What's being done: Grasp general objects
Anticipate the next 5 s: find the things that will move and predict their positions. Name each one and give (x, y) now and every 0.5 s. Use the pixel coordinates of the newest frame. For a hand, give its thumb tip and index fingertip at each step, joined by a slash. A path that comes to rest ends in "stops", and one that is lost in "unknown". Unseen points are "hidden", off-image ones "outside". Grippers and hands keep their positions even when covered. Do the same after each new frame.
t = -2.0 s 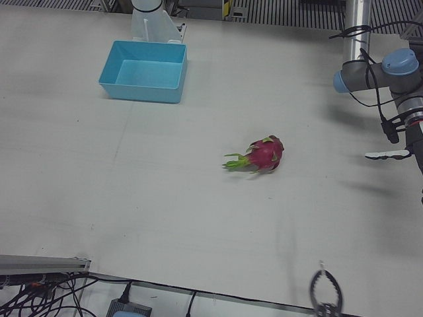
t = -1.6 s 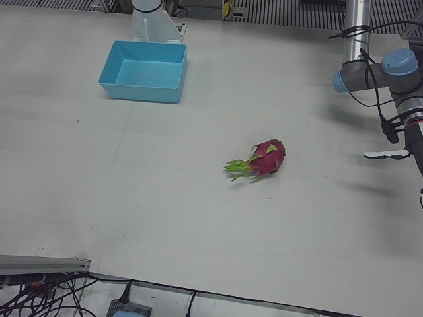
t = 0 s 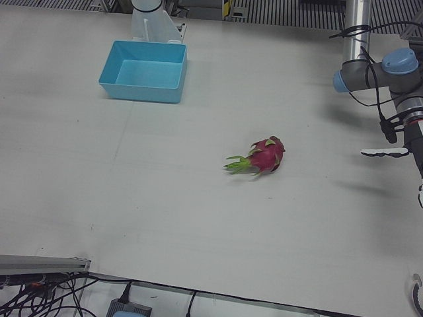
white robot hand: (362, 152)/(422, 207) (347, 133)/(389, 190) (333, 113)/(356, 172) (320, 104)/(319, 159) (312, 109)/(283, 154) (315, 111)/(281, 154) (318, 112)/(280, 154) (320, 113)/(277, 153) (310, 109)/(266, 142) (300, 107)/(256, 135) (296, 116)/(251, 147)

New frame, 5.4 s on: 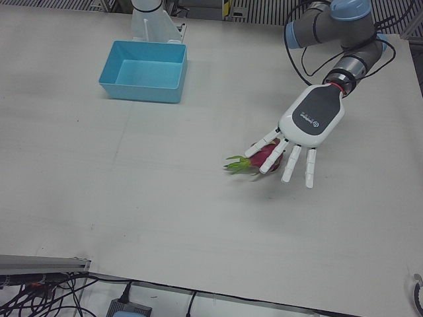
white robot hand: (293, 123)/(247, 155) (285, 117)/(238, 152) (265, 111)/(221, 146) (236, 106)/(199, 139) (248, 112)/(222, 151) (265, 118)/(250, 165) (272, 121)/(266, 173) (267, 120)/(266, 174) (263, 120)/(263, 172) (258, 120)/(261, 171) (259, 120)/(264, 171)

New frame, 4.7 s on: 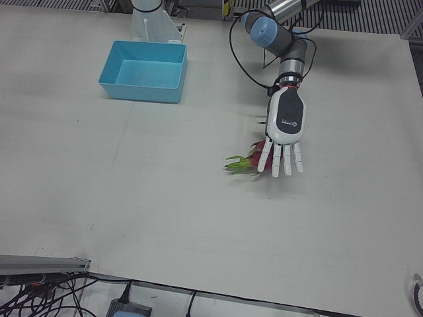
white robot hand: (257, 120)/(260, 171) (260, 120)/(265, 172) (256, 121)/(263, 169) (250, 121)/(260, 166) (244, 121)/(256, 163) (246, 127)/(258, 171) (248, 133)/(261, 180) (249, 138)/(264, 187) (248, 140)/(267, 189) (248, 141)/(267, 178) (250, 139)/(265, 173)

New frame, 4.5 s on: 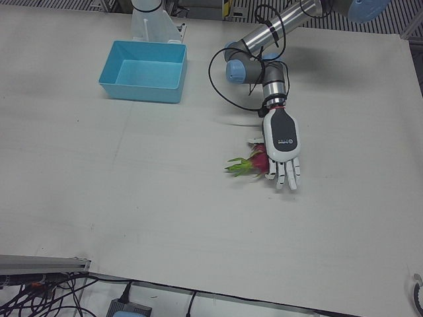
pink dragon fruit: (260, 160) (258, 156) (256, 152) (250, 143) (228, 121) (191, 94) (155, 67) (132, 47) (119, 34) (107, 20) (135, 52)
white robot hand: (249, 141)/(267, 177) (250, 139)/(265, 173) (252, 138)/(263, 169) (250, 129)/(259, 160) (230, 105)/(238, 139) (194, 73)/(197, 114) (158, 41)/(157, 89) (136, 21)/(131, 70) (126, 11)/(115, 56) (116, 1)/(99, 43) (125, 10)/(100, 41)

